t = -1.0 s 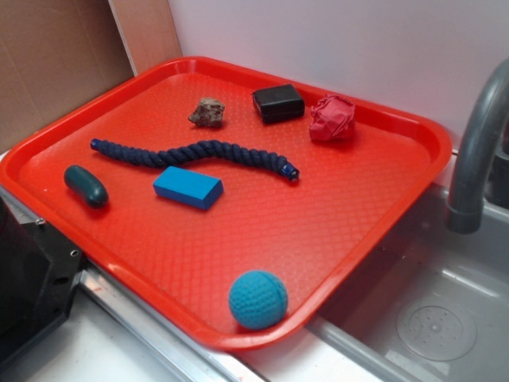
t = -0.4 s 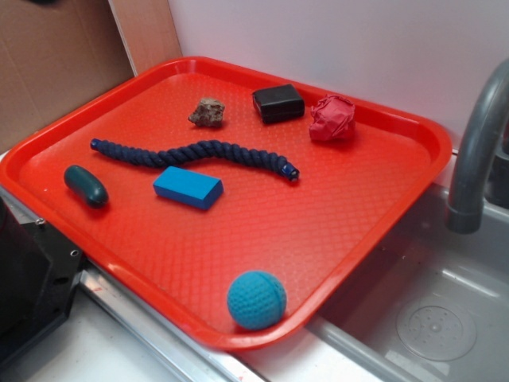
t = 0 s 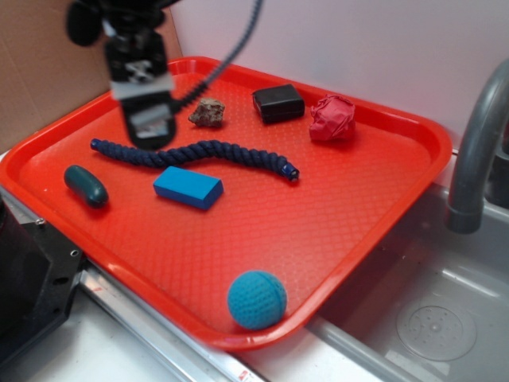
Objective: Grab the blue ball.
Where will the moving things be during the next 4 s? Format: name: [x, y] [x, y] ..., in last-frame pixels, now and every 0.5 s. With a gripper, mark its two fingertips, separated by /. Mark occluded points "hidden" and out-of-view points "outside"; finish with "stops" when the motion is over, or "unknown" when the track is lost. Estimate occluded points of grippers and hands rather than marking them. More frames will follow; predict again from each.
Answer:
blue crocheted ball: [258, 300] [258, 300] [258, 300] [258, 301] [258, 306] [251, 303] [227, 250] [134, 120] [37, 35]
robot's right gripper: [152, 72]/[170, 118] [155, 76]/[172, 123] [216, 132]/[206, 200] [281, 227]/[257, 298] [303, 276]/[271, 344] [308, 310]/[274, 377] [286, 295]/[266, 338] [170, 111]/[172, 144] [68, 46]/[90, 63]

